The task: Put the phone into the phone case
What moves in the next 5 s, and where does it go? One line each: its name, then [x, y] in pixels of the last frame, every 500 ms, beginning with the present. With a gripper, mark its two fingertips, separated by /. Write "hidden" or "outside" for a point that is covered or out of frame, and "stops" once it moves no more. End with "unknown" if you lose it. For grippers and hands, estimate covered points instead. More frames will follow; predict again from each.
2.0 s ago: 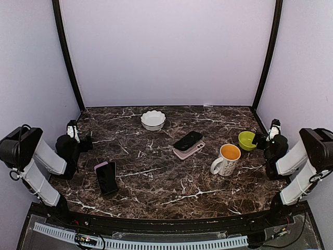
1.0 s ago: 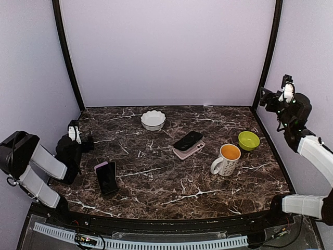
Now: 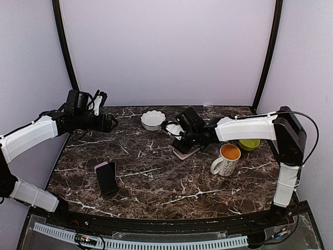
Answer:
black phone case: [188, 141] hidden hidden hidden [183, 133] [165, 142] [159, 153] [155, 159] [156, 155] [156, 148] [166, 170]
robot's left gripper: [104, 121]/[118, 123] [104, 123]/[118, 127] [105, 125]/[119, 129] [107, 127]/[121, 131] [112, 125]/[123, 129] [115, 124]/[125, 128] [143, 147]/[142, 161] [150, 158]/[150, 161] [151, 154]/[151, 155] [151, 150]/[151, 150] [129, 148]/[142, 152]
robot's right gripper: [174, 146]/[181, 137] [178, 152]/[183, 143] [182, 148]/[183, 146] [183, 140]/[184, 139] [180, 126]/[181, 124] [170, 144]/[170, 143] [165, 147]/[165, 146] [164, 151]/[163, 150] [164, 155]/[168, 145] [163, 144]/[163, 144] [171, 163]/[172, 163]

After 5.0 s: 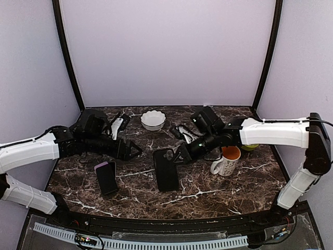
black phone case: [166, 170] [174, 184] stops
black phone: [107, 179] [107, 179] [107, 179] [107, 179] [108, 179] [109, 179] [110, 179] [115, 180] [135, 185] [150, 190] [151, 187]
purple phone: [106, 176] hidden [106, 176] [106, 176] [107, 175] [108, 175] [109, 175] [111, 175] [114, 176] stops
robot's left gripper: [129, 148]/[142, 152] [102, 168]/[120, 169] [95, 179]/[109, 176] [96, 180]/[108, 176] [101, 182]/[109, 178] [101, 183]/[109, 180] [102, 184]/[110, 180] [101, 180]/[111, 176] [116, 175]/[126, 176] [129, 171]/[135, 180] [141, 173]/[144, 184]
robot's right gripper: [171, 163]/[172, 163] [177, 178]/[184, 177] [156, 155]/[166, 153] [116, 162]/[123, 163] [110, 175]/[115, 177] [119, 178]/[125, 180] [117, 181]/[119, 182] [123, 181]/[123, 182] [144, 185]/[145, 185] [161, 191]/[161, 191] [161, 188]/[161, 188]

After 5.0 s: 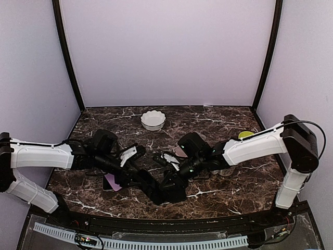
black phone: [151, 187] [151, 173] [148, 128] [150, 94] [156, 99] [167, 130] [170, 137] [161, 123] [163, 121] [174, 152] [174, 179]
robot's left gripper: [141, 173]/[144, 183] [143, 182]/[143, 183] [132, 116]/[133, 116] [138, 95]/[138, 95] [138, 114]/[140, 126] [153, 137]/[156, 153] [161, 148]/[162, 149] [156, 134]/[157, 135] [154, 132]/[156, 134] [121, 127]/[140, 131] [112, 135]/[130, 138]
robot's right gripper: [160, 188]/[161, 188] [161, 187]/[161, 186] [165, 105]/[177, 101] [157, 89]/[159, 90] [165, 98]/[165, 97] [173, 128]/[173, 126] [172, 134]/[172, 128] [148, 120]/[169, 112] [149, 117]/[165, 114] [164, 151]/[180, 148] [164, 179]/[180, 175]

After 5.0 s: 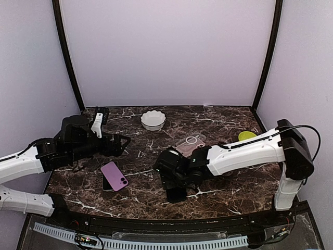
robot's left gripper: [112, 136]/[130, 139] [112, 141]/[130, 144] [113, 143]/[131, 146] [113, 142]/[131, 145] [114, 143]/[131, 146] [153, 167]/[161, 173] [168, 172]/[172, 175] [166, 174]/[170, 177] [165, 180]/[168, 183] [166, 183]/[168, 185] [155, 165]/[161, 168]
robot's right gripper: [164, 179]/[180, 176] [165, 178]/[182, 176] [164, 180]/[180, 178] [164, 181]/[182, 178] [166, 180]/[184, 178] [177, 170]/[191, 169] [179, 176]/[189, 175] [180, 179]/[190, 178] [178, 180]/[188, 179] [180, 181]/[190, 180] [170, 182]/[191, 178]

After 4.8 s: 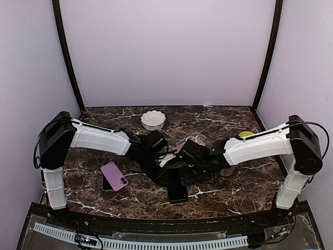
black phone case: [177, 186] [177, 186] [177, 186] [176, 173] [169, 142] [167, 146] [159, 167] [156, 174] stops
black phone: [177, 185] [177, 185] [177, 185] [176, 173] [169, 142] [167, 146] [159, 167] [156, 174] stops
robot's left gripper: [166, 184]/[168, 186] [148, 146]/[156, 149] [147, 150]/[155, 152] [146, 141]/[153, 144] [162, 125]/[168, 130] [167, 130]/[169, 131] [159, 165]/[161, 168] [157, 167]/[158, 170] [156, 166]/[158, 172] [154, 168]/[155, 171] [157, 170]/[157, 172]
robot's right gripper: [180, 180]/[195, 178] [166, 190]/[188, 184] [169, 191]/[185, 187] [165, 166]/[183, 161] [158, 149]/[177, 140] [160, 151]/[179, 140] [168, 146]/[188, 132] [153, 158]/[171, 144] [150, 157]/[169, 144] [152, 158]/[170, 145] [161, 159]/[174, 141]

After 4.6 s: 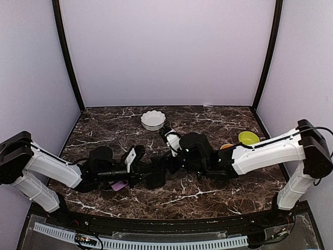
black phone case: [156, 174] [156, 174] [156, 174] [156, 172] [154, 164] [156, 159] [155, 153] [154, 158] [154, 157] [156, 159] [156, 159]
black phone: [156, 174] [156, 174] [156, 174] [156, 171] [154, 164] [156, 159] [155, 153] [154, 157] [154, 156] [156, 158] [156, 158]
robot's left gripper: [155, 169]/[155, 171] [157, 169]/[158, 171] [155, 165]/[155, 167] [156, 158]/[156, 166] [151, 153]/[151, 155] [151, 146]/[151, 148] [150, 130]/[156, 142] [108, 140]/[127, 140] [120, 155]/[135, 155] [123, 155]/[138, 155] [106, 152]/[123, 150]
robot's right gripper: [152, 159]/[170, 145] [165, 158]/[174, 140] [163, 165]/[164, 161] [165, 160]/[165, 159] [166, 153]/[166, 151] [162, 159]/[162, 151] [162, 151]/[163, 150] [153, 151]/[155, 151] [154, 151]/[158, 152] [161, 150]/[170, 149] [163, 144]/[175, 138]

